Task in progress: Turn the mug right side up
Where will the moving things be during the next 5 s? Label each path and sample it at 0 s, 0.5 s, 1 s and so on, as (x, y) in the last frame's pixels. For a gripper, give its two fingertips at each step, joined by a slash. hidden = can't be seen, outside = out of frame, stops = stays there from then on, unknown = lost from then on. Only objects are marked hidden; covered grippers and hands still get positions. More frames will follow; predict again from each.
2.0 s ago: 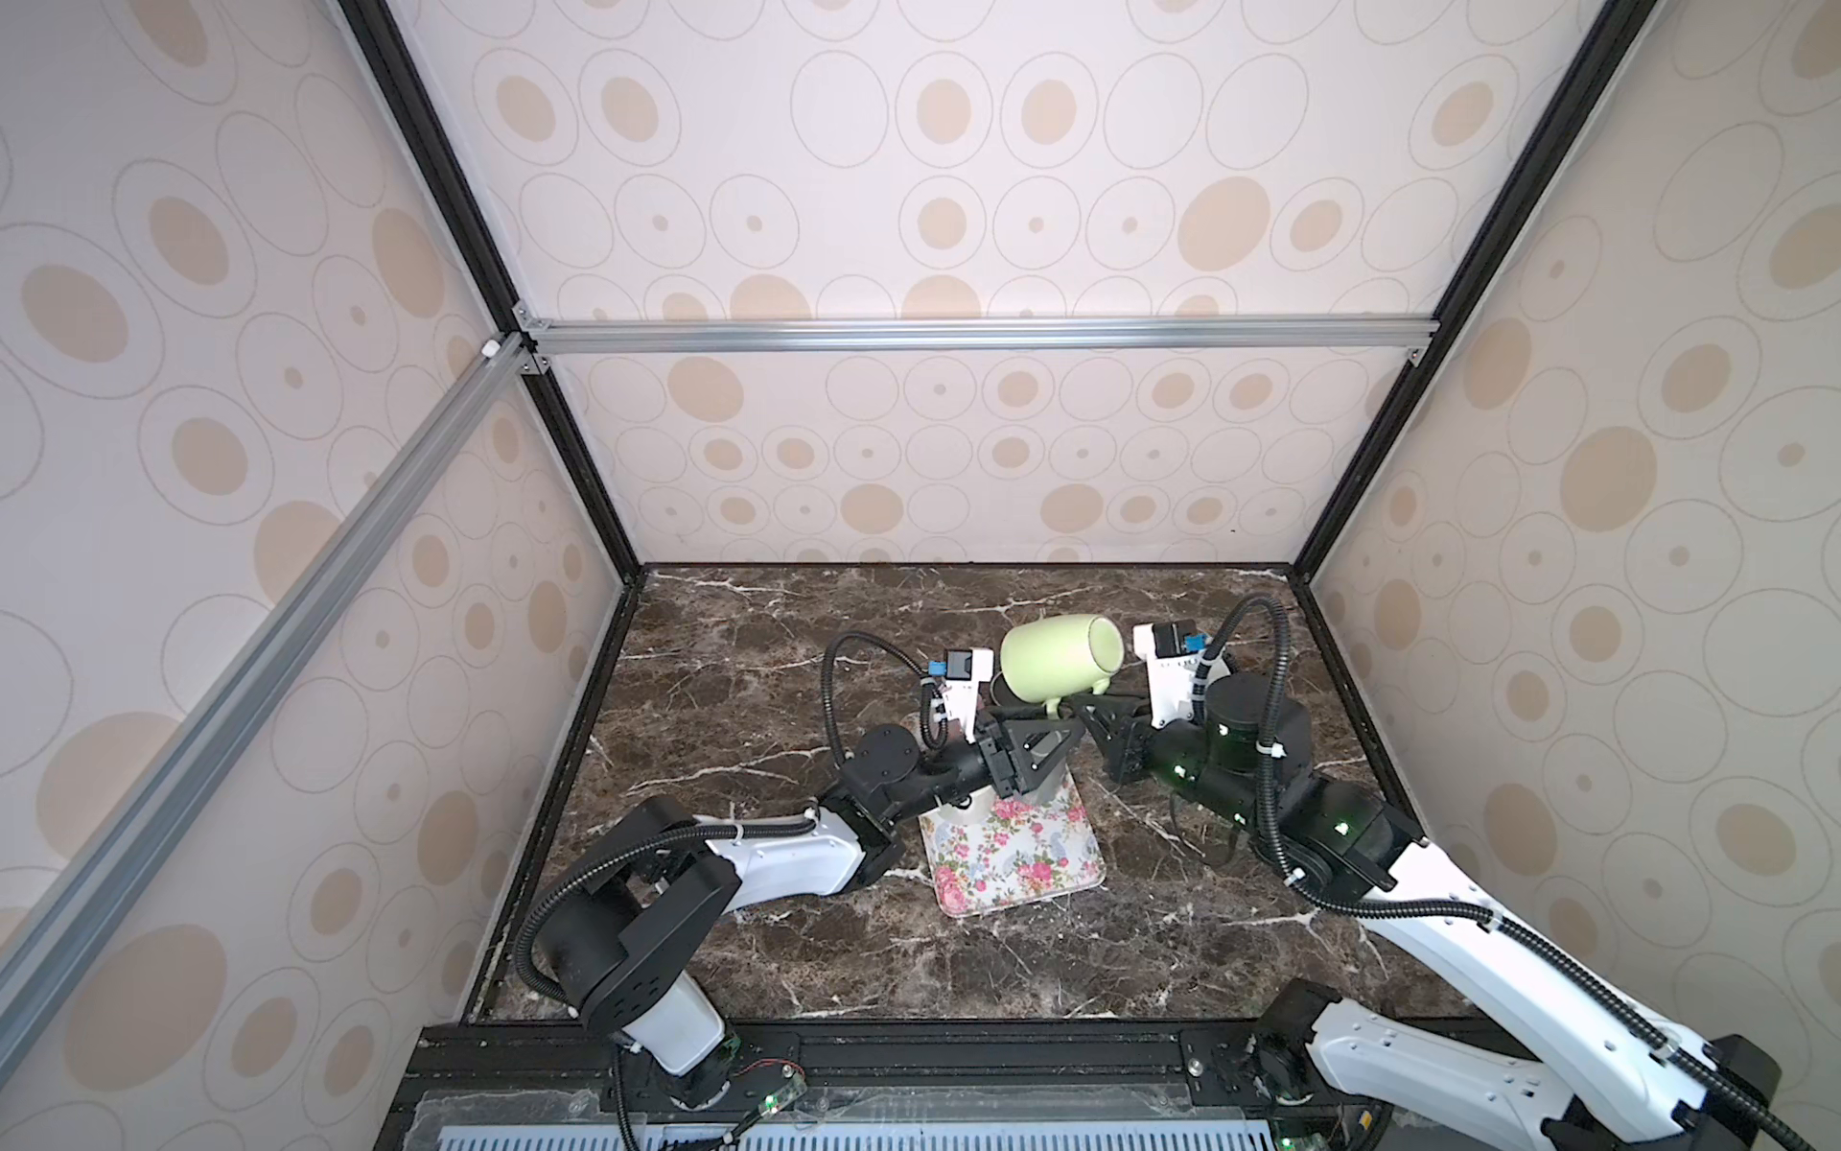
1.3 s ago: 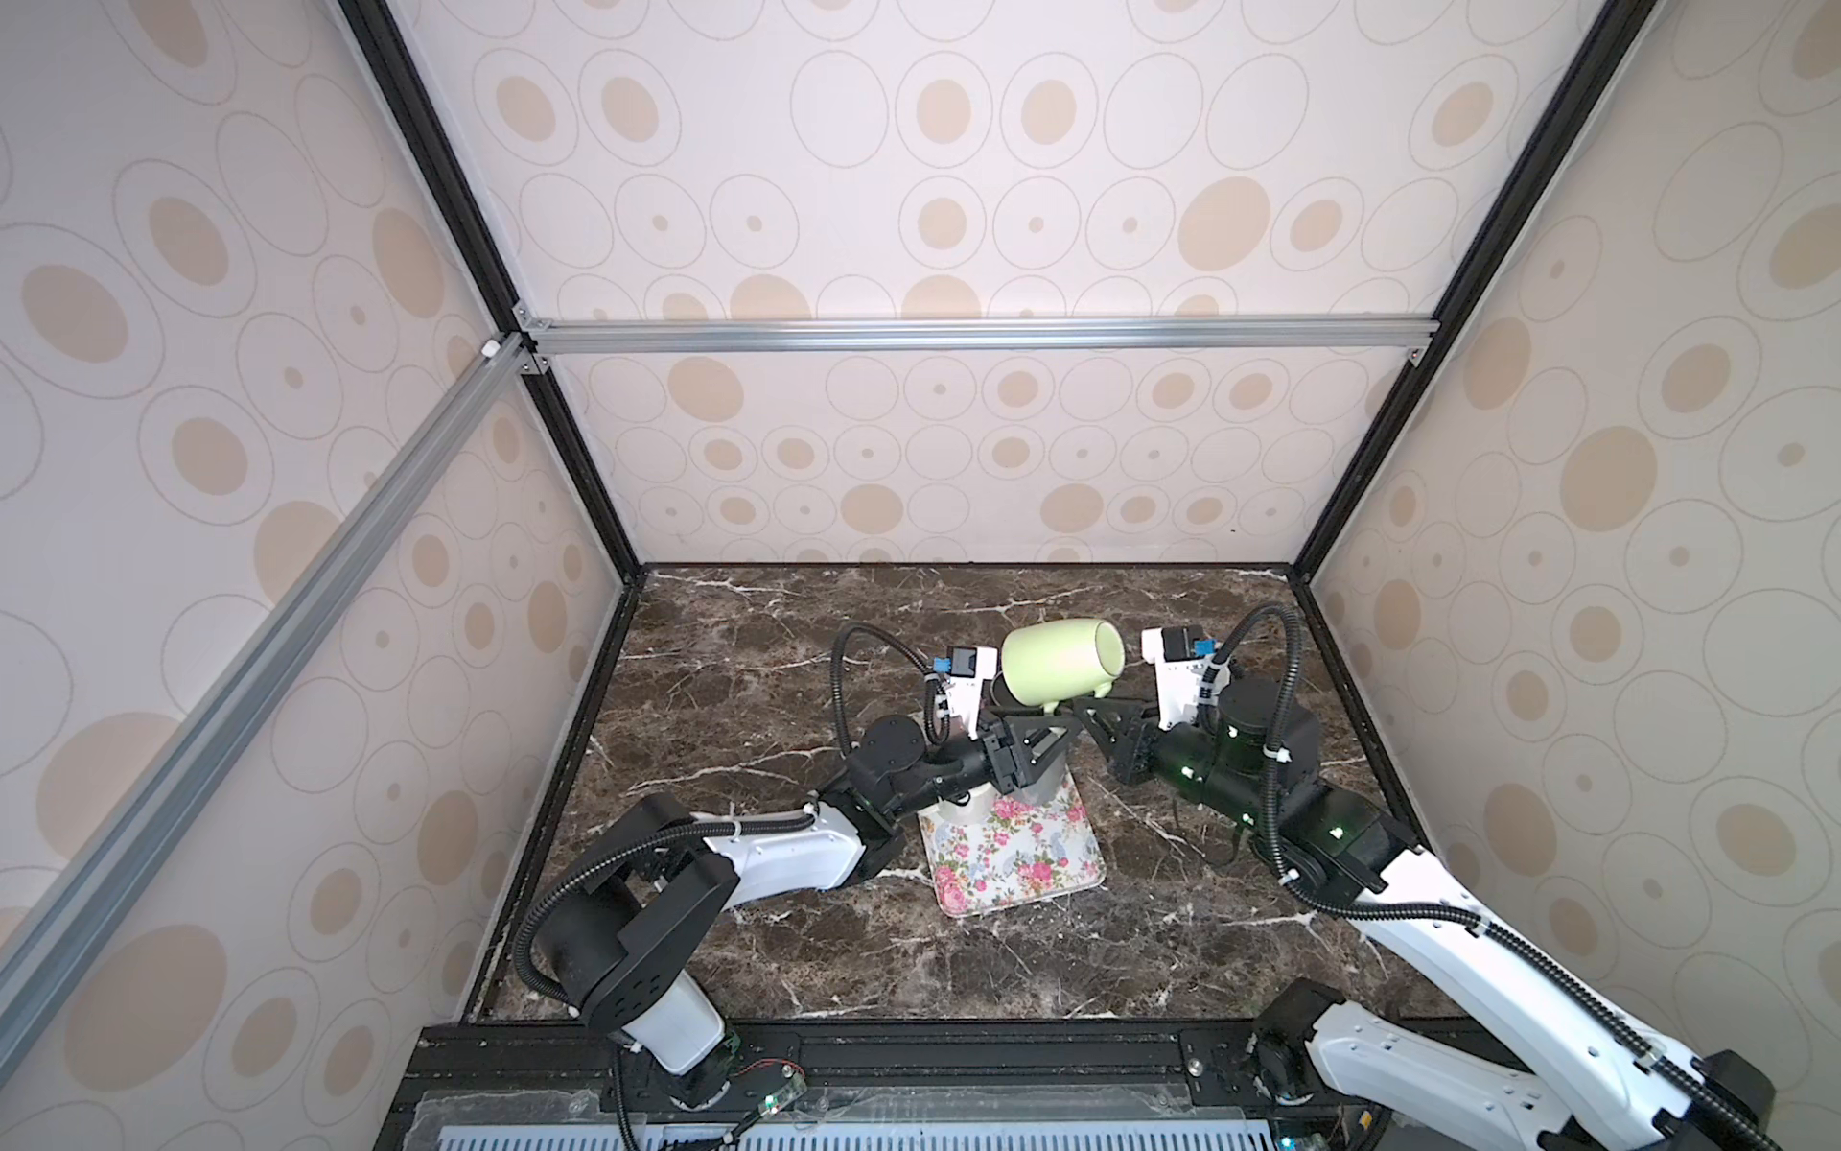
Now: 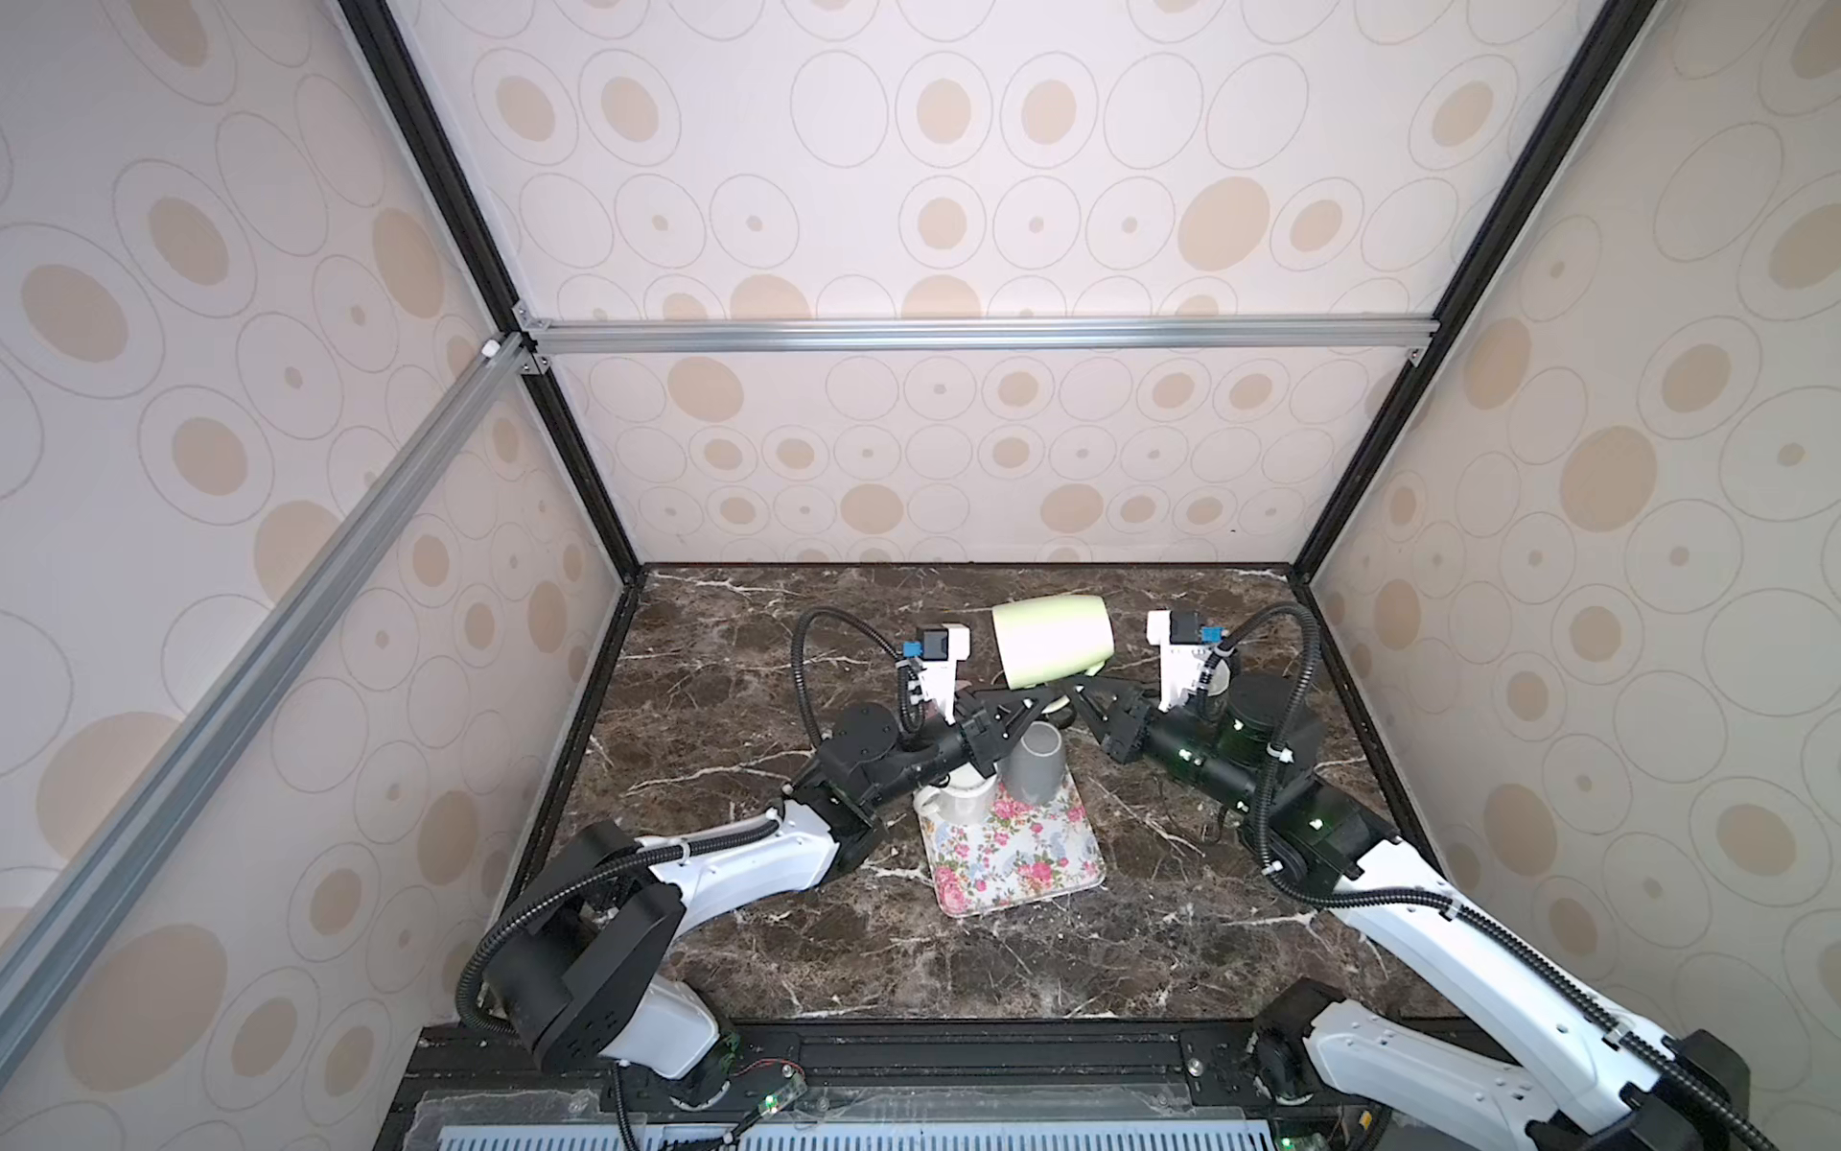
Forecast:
light green mug: (1053, 642) (1051, 652) (1025, 661) (953, 662) (860, 659) (818, 662) (820, 673) stops
robot's left gripper: (1050, 698)/(1052, 699) (1046, 707)/(1050, 709) (1019, 709)/(1024, 711) (948, 705)/(954, 706) (852, 703)/(859, 701) (801, 714)/(808, 712) (807, 720)/(814, 719) (812, 730)/(819, 729) (801, 723)/(840, 717) (796, 706)/(861, 696) (861, 745)/(926, 756)
robot's right gripper: (1061, 685)/(1065, 685) (1043, 702)/(1062, 700) (1045, 728)/(1079, 723) (1065, 750)/(1107, 743) (1080, 779)/(1128, 770) (1084, 798)/(1134, 789) (1086, 803)/(1139, 795) stops

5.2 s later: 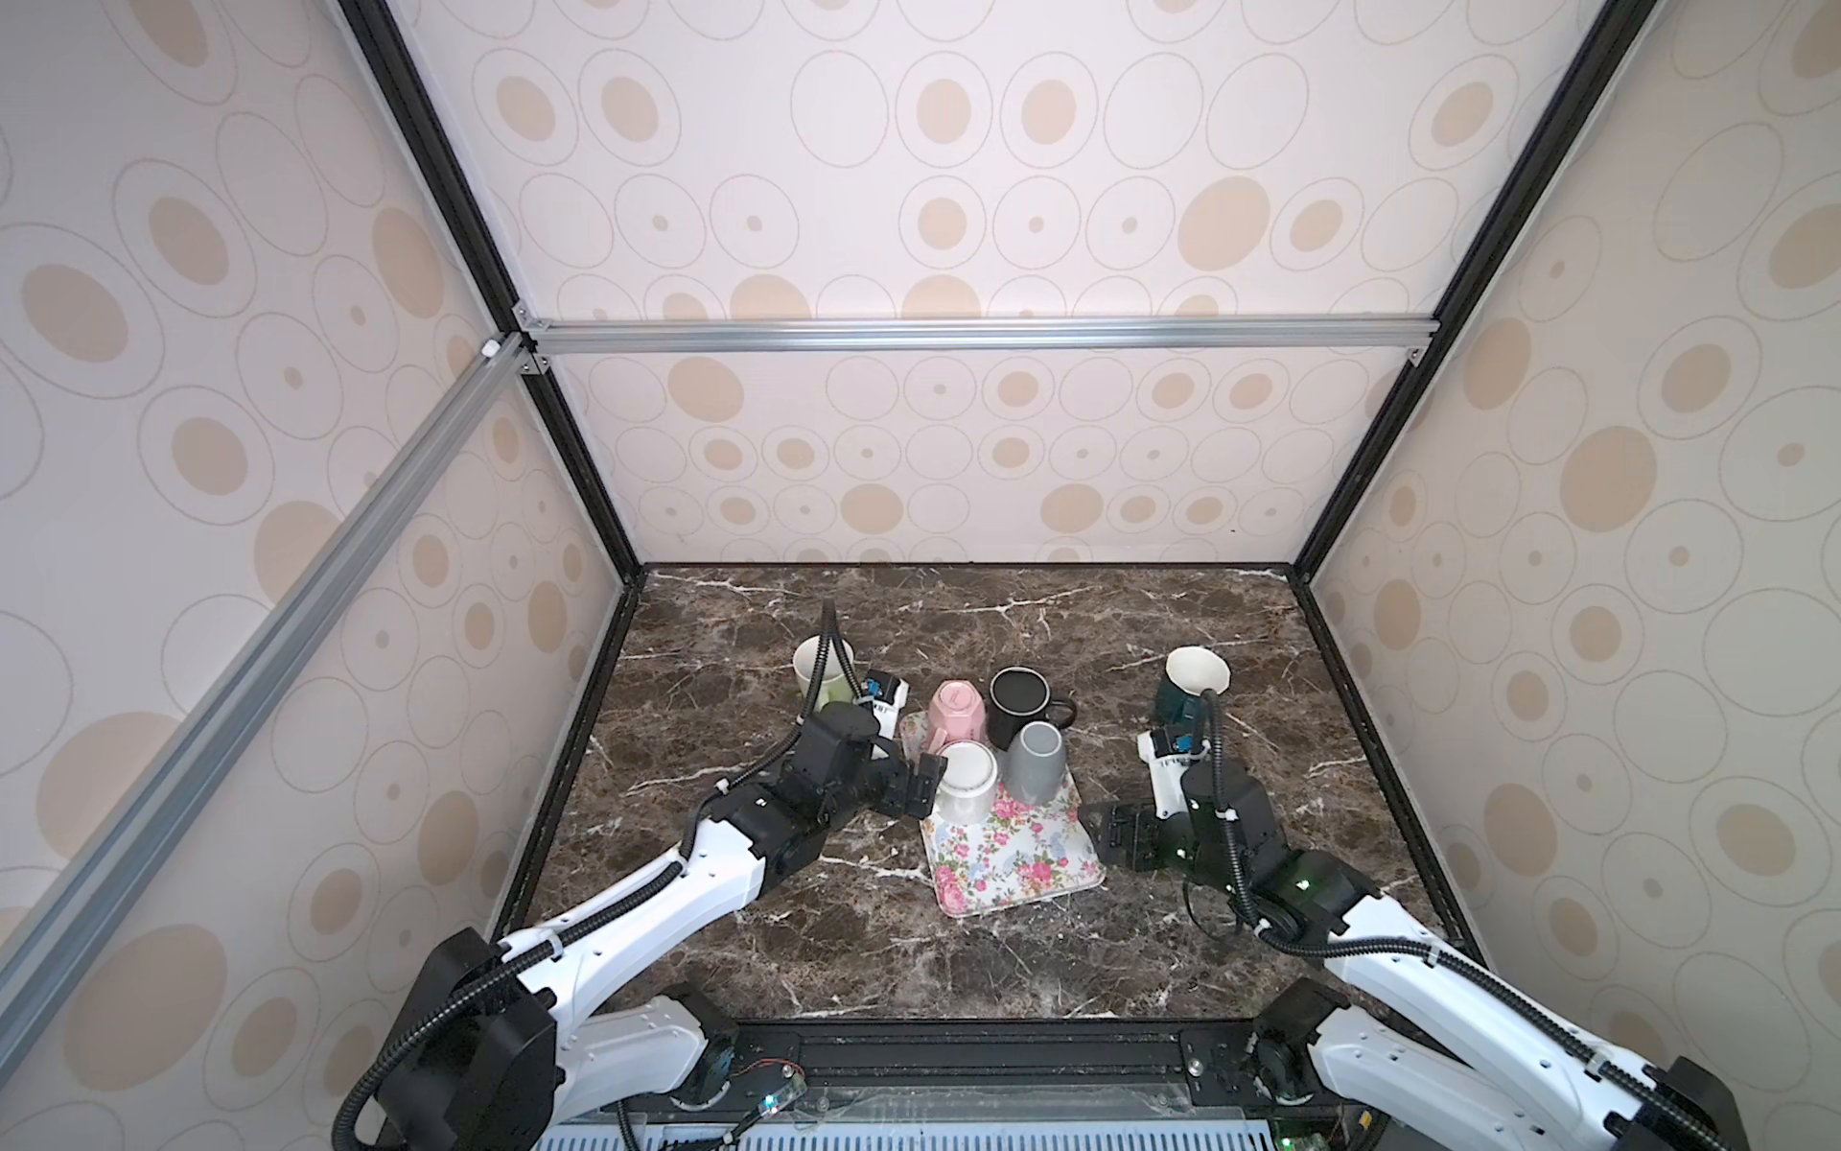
robot's left gripper: (881, 746)/(945, 763) (907, 765)/(970, 791) (920, 773)/(977, 798) (933, 788)/(986, 816) (955, 803)/(1003, 832) (940, 804)/(986, 828) (942, 806)/(976, 823) (951, 795)/(978, 807) (956, 802)/(967, 807) (955, 802)/(963, 806) (946, 794)/(955, 797)

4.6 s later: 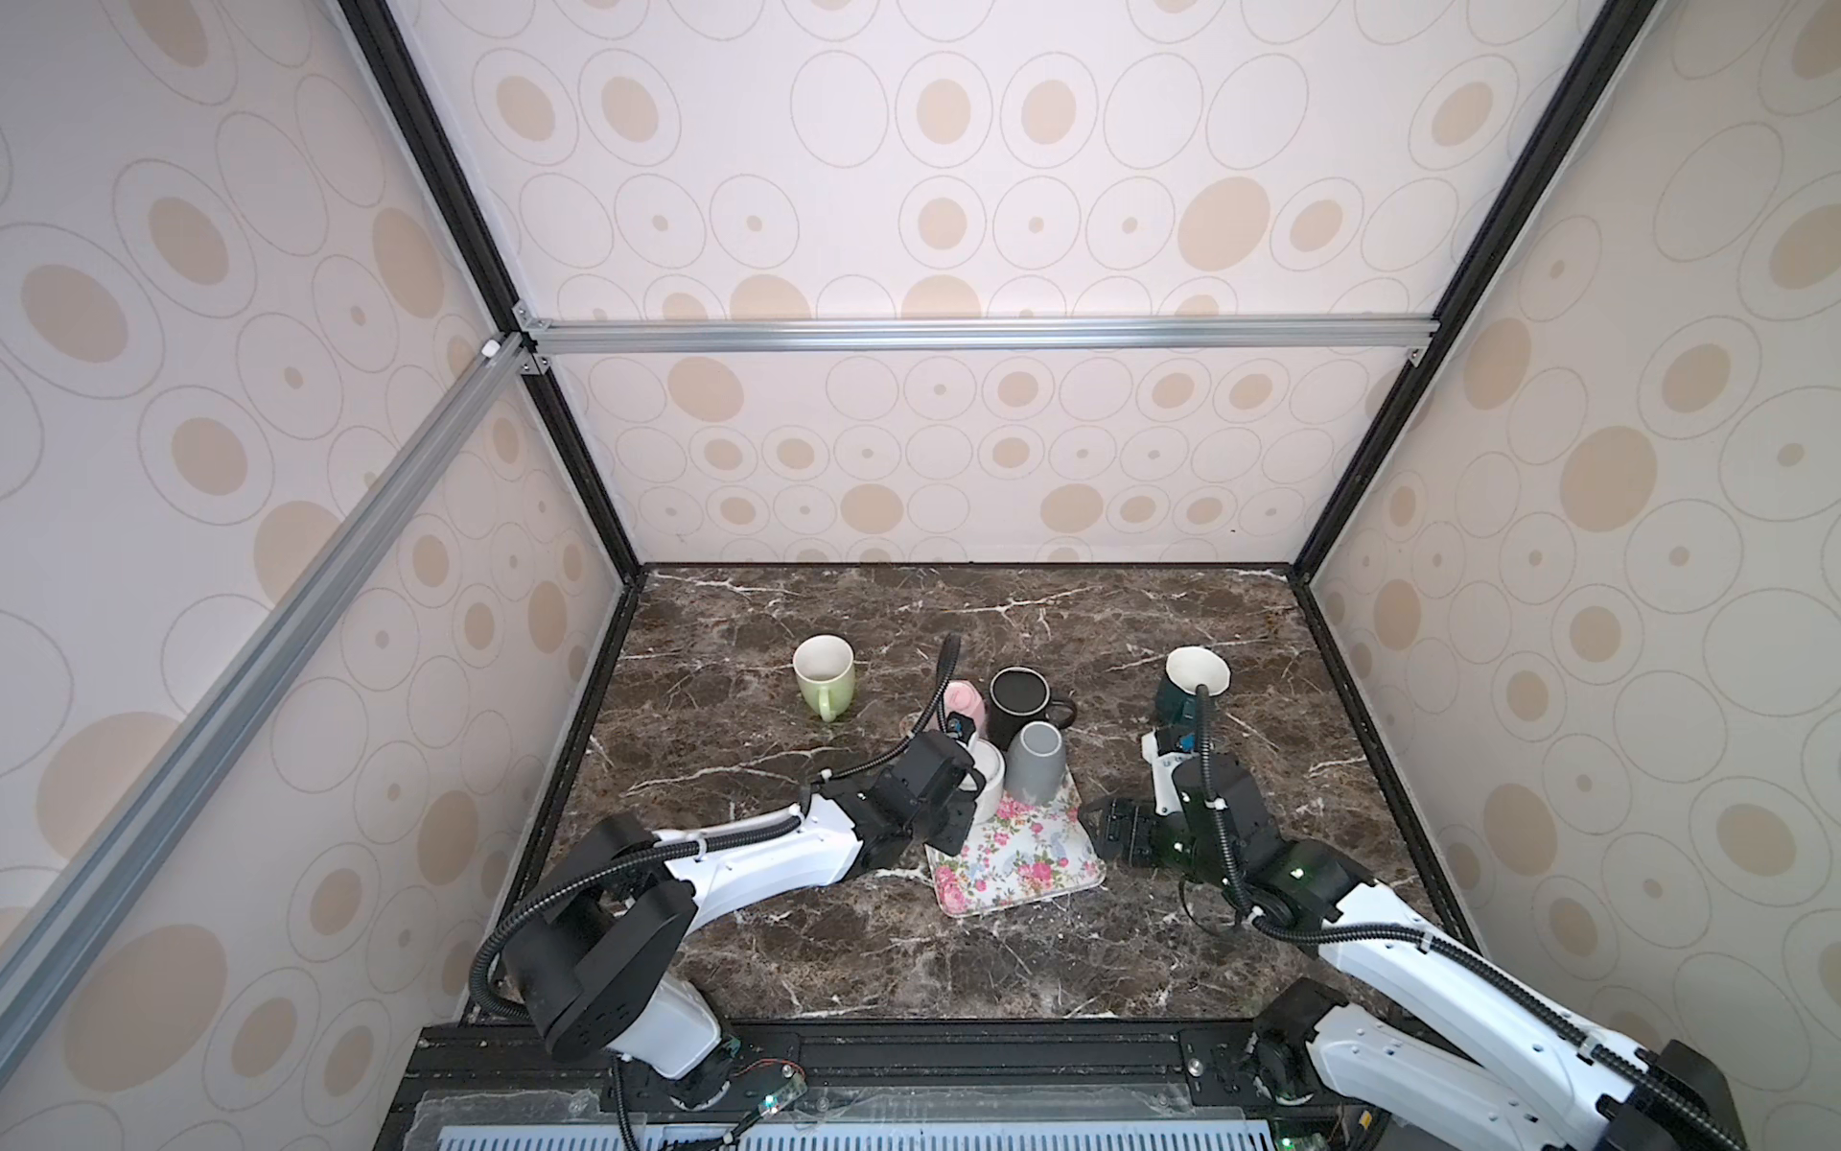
white mug with red interior: (972, 780) (964, 768) (981, 763) (1016, 739) (1044, 715) (1064, 706) (1085, 696) (1082, 685) stops
robot's left gripper: (954, 802)/(962, 805) (947, 791)/(955, 793) (960, 787)/(968, 789) (993, 765)/(1000, 767) (1019, 739)/(1026, 740) (1040, 727)/(1045, 727) (1053, 727)/(1057, 727) stops
robot's right gripper: (1081, 812)/(1134, 816) (1077, 810)/(1129, 816) (1049, 796)/(1092, 801) (1049, 789)/(1085, 795) (1051, 781)/(1079, 786) (1053, 763)/(1071, 767) (1055, 751)/(1069, 752) (1061, 740)/(1069, 740) (1062, 735)/(1070, 734) stops

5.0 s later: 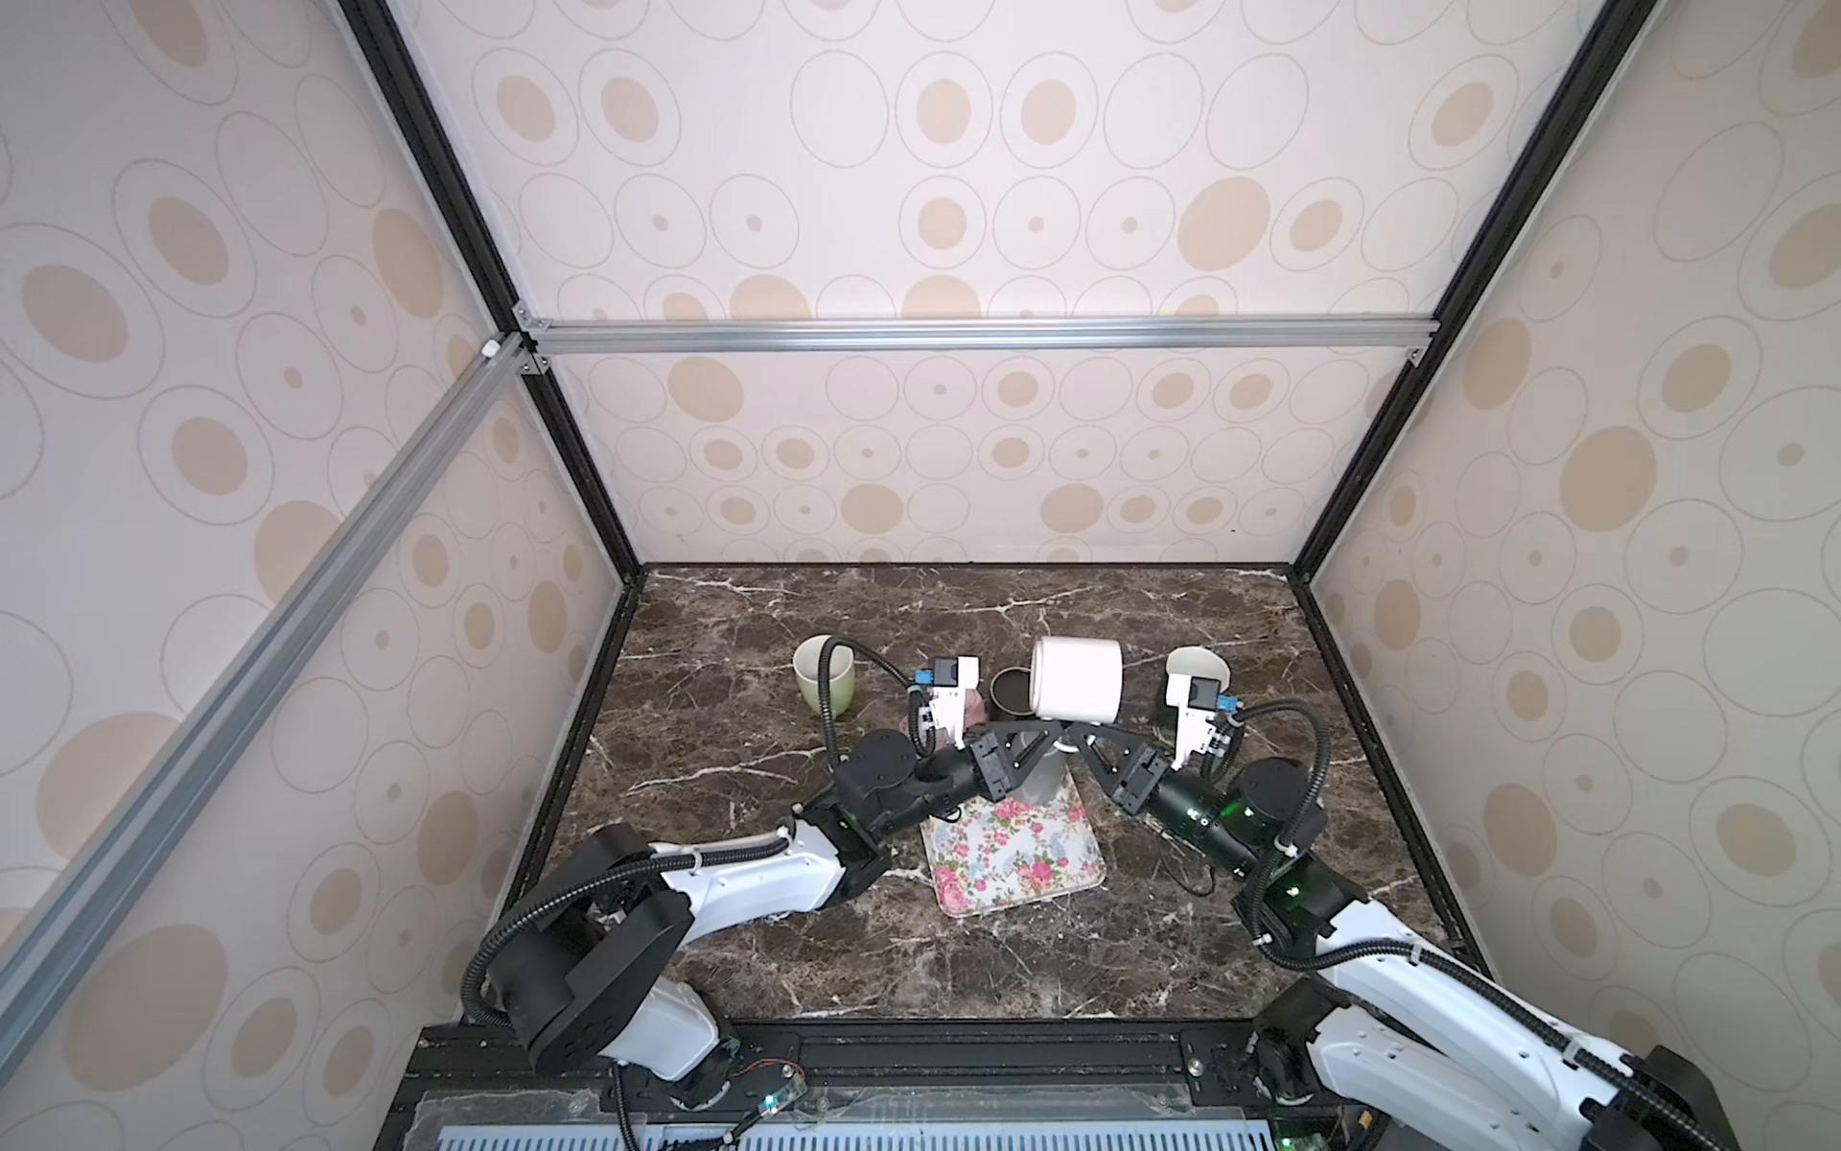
white mug with red interior: (1076, 682) (1073, 682) (1105, 702) (1165, 688) (1197, 707) (1229, 724) (1261, 725) (1276, 712) (1277, 685) (1265, 683) (1256, 683)
robot's left gripper: (1059, 735)/(1062, 735) (1060, 730)/(1081, 730) (1018, 724)/(1064, 728) (950, 723)/(1011, 736) (923, 755)/(985, 772) (892, 753)/(956, 768) stops
robot's right gripper: (1072, 729)/(1076, 728) (1079, 726)/(1083, 726) (1105, 737)/(1112, 739) (1166, 723)/(1175, 725) (1204, 745)/(1214, 746) (1227, 756)/(1237, 759) (1258, 756)/(1268, 760) (1254, 747)/(1263, 750) (1263, 708)/(1272, 712) (1237, 696)/(1273, 709) (1243, 686)/(1291, 706)

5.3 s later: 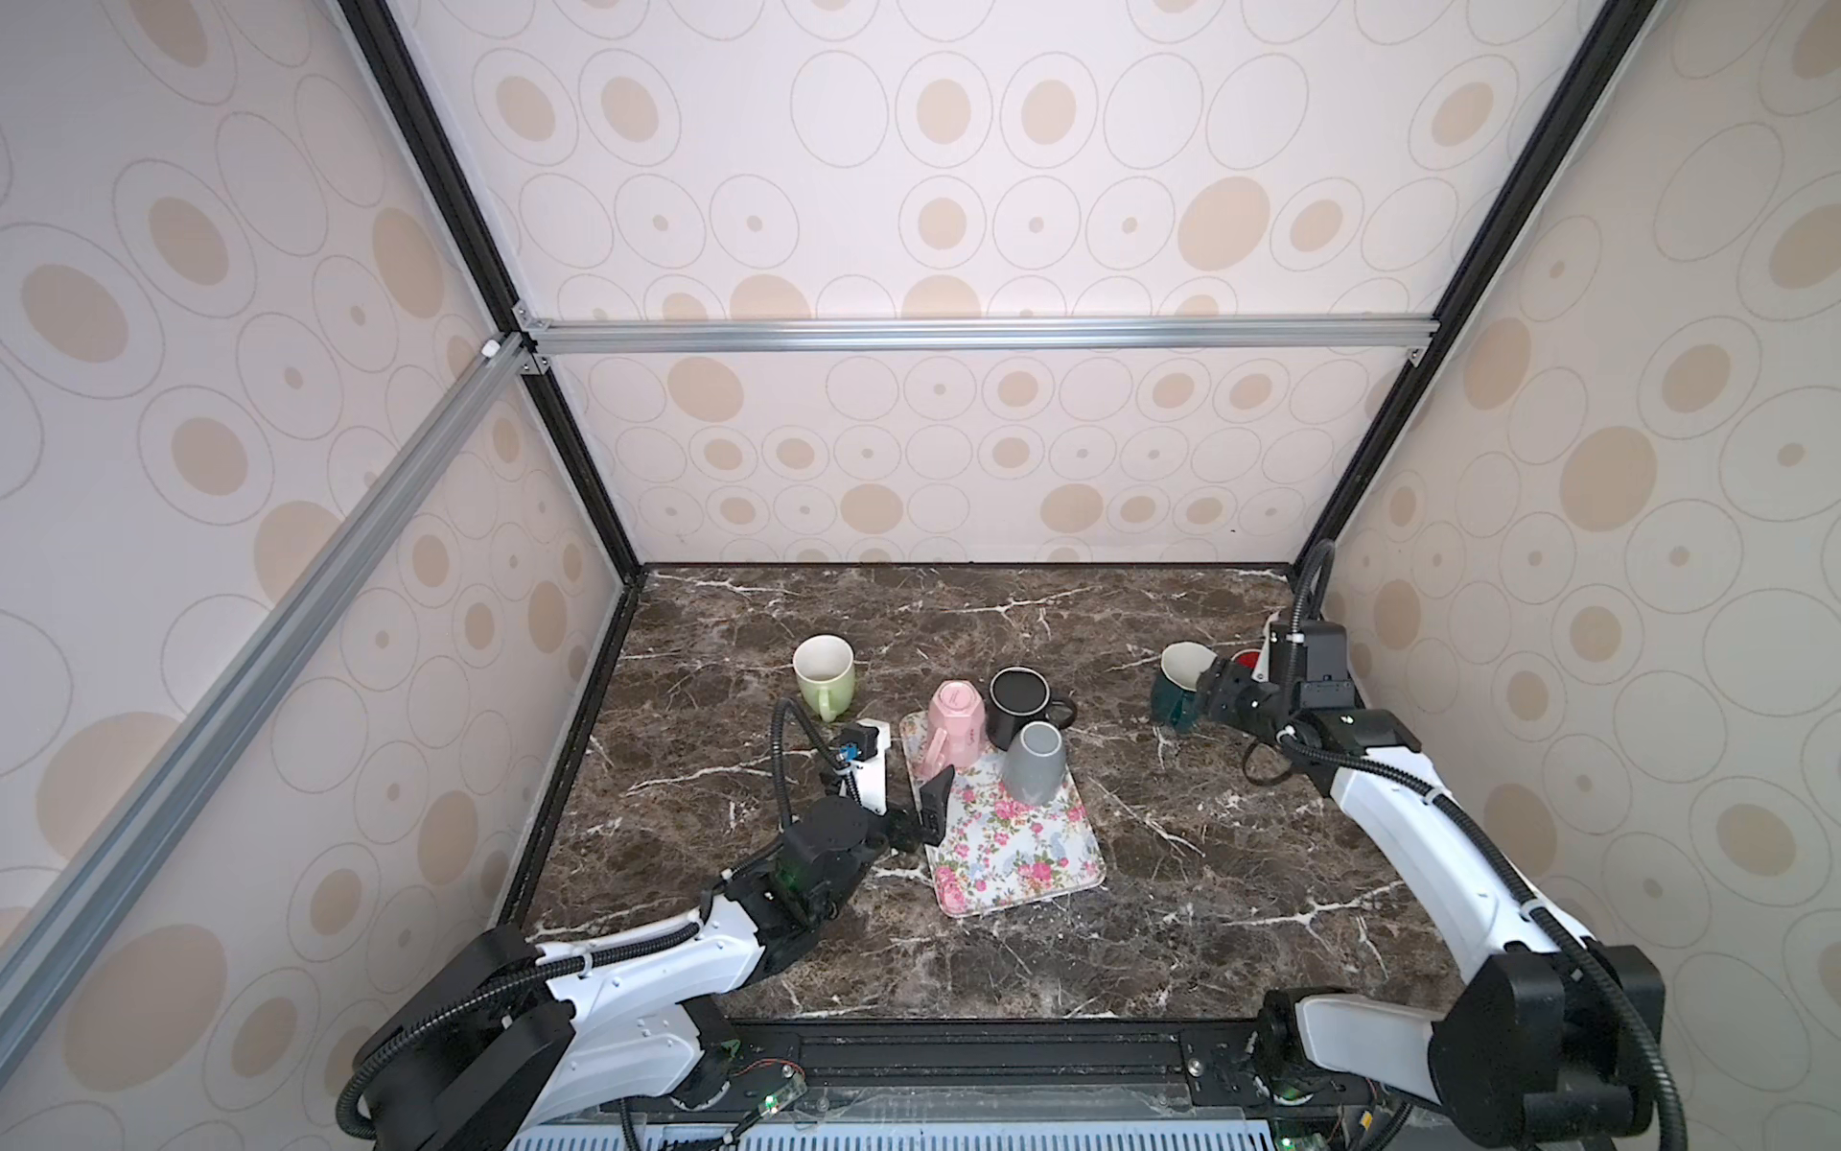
robot's left gripper: (885, 754)/(951, 769) (928, 730)/(993, 743) (919, 738)/(987, 749) (925, 749)/(990, 762) (947, 733)/(999, 746) (954, 732)/(1014, 747) (962, 726)/(1027, 740) (938, 729)/(1004, 740) stops
robot's right gripper: (1199, 680)/(1247, 700) (1138, 757)/(1187, 771) (1138, 771)/(1195, 778) (1135, 770)/(1188, 777) (1133, 770)/(1185, 778) (1104, 750)/(1152, 765) (1051, 717)/(1095, 728) (1033, 698)/(1080, 707) (1045, 699)/(1093, 708) (1045, 706)/(1095, 715) (1050, 724)/(1105, 732)

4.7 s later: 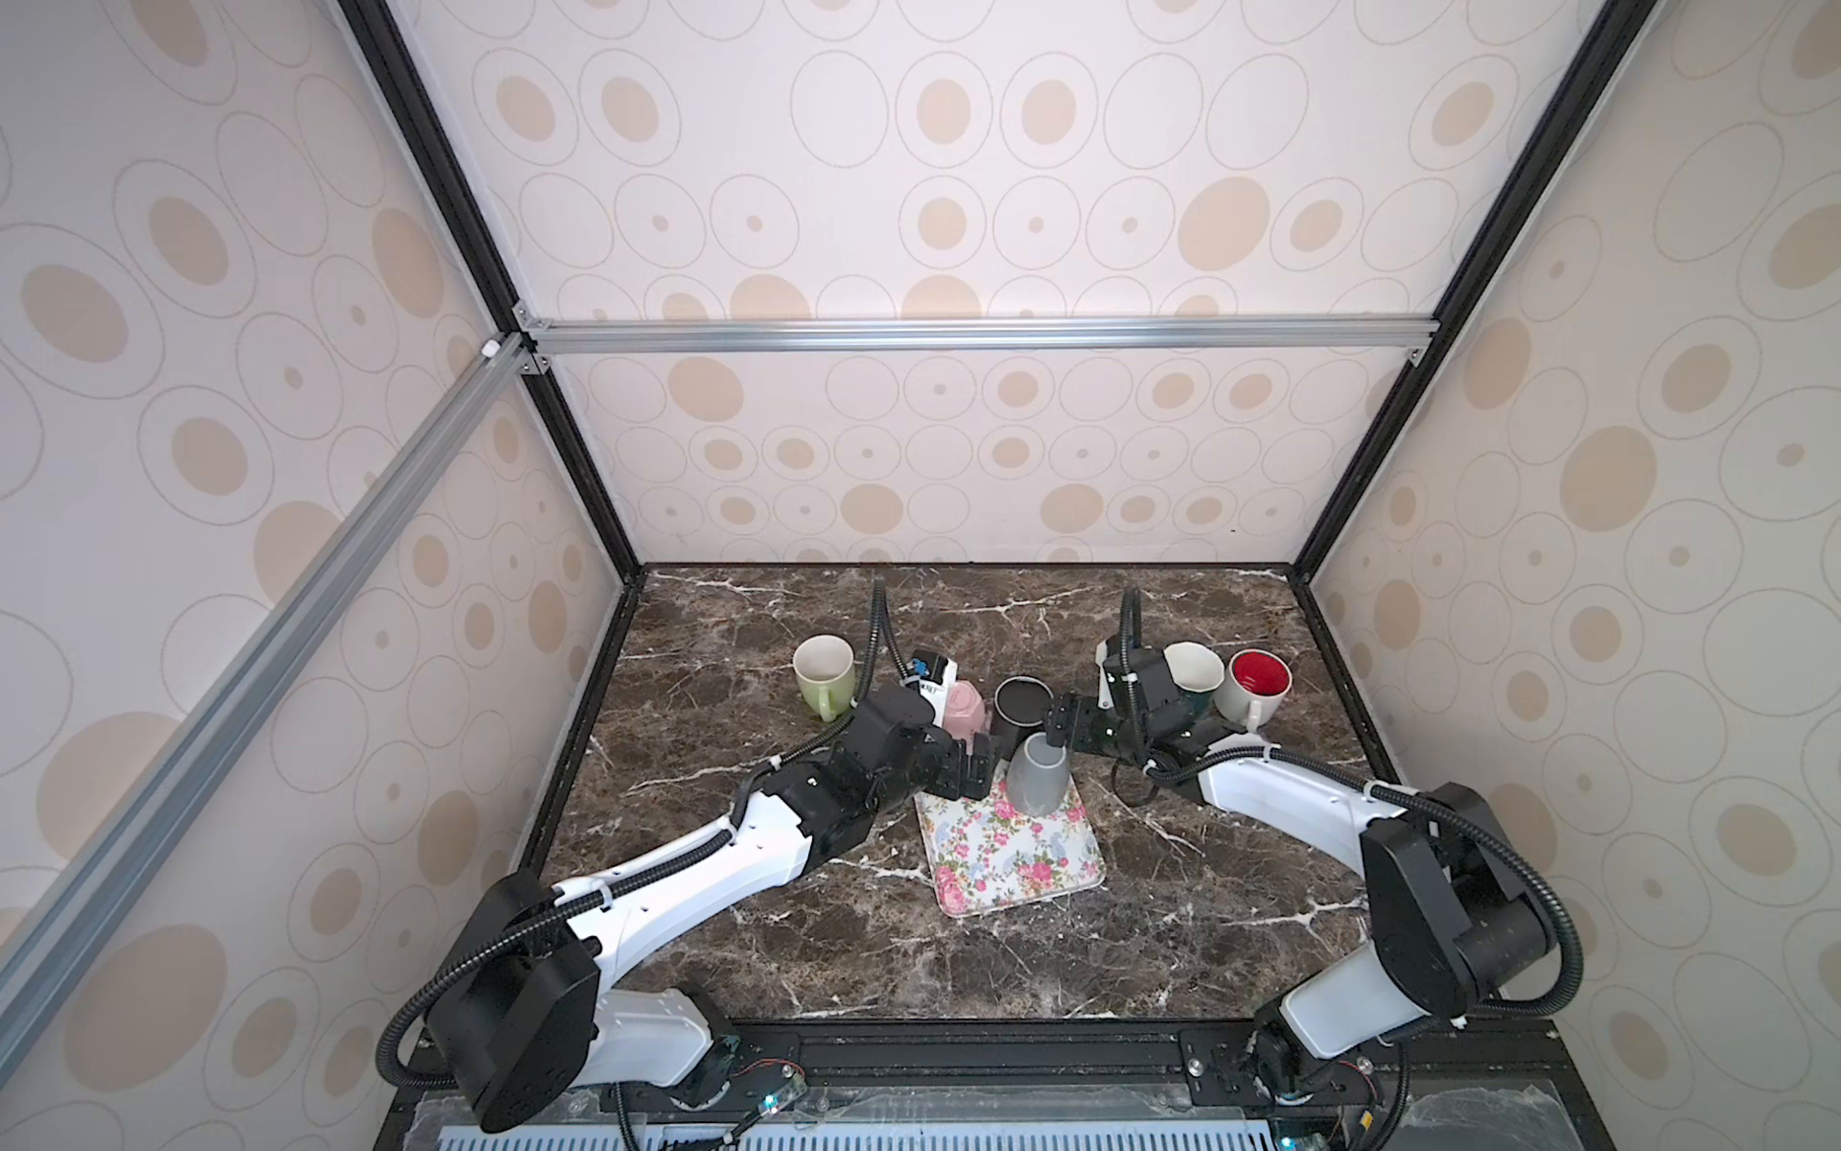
gray mug: (1039, 771) (1039, 777) (1030, 794) (1021, 797) (1007, 786) (995, 765) stops
robot's left gripper: (935, 729)/(1001, 743) (934, 730)/(1000, 744) (934, 732)/(1000, 746) (934, 733)/(1000, 747) (922, 746)/(987, 759) (904, 748)/(970, 760) (892, 764)/(957, 774) stops
robot's right gripper: (1044, 714)/(1097, 723) (1052, 727)/(1108, 735) (1063, 767)/(1121, 773) (1055, 804)/(1114, 806) (1025, 813)/(1081, 813) (998, 779)/(1055, 775) (1008, 773)/(1049, 752) (991, 793)/(1023, 764) (986, 775)/(1015, 742) stops

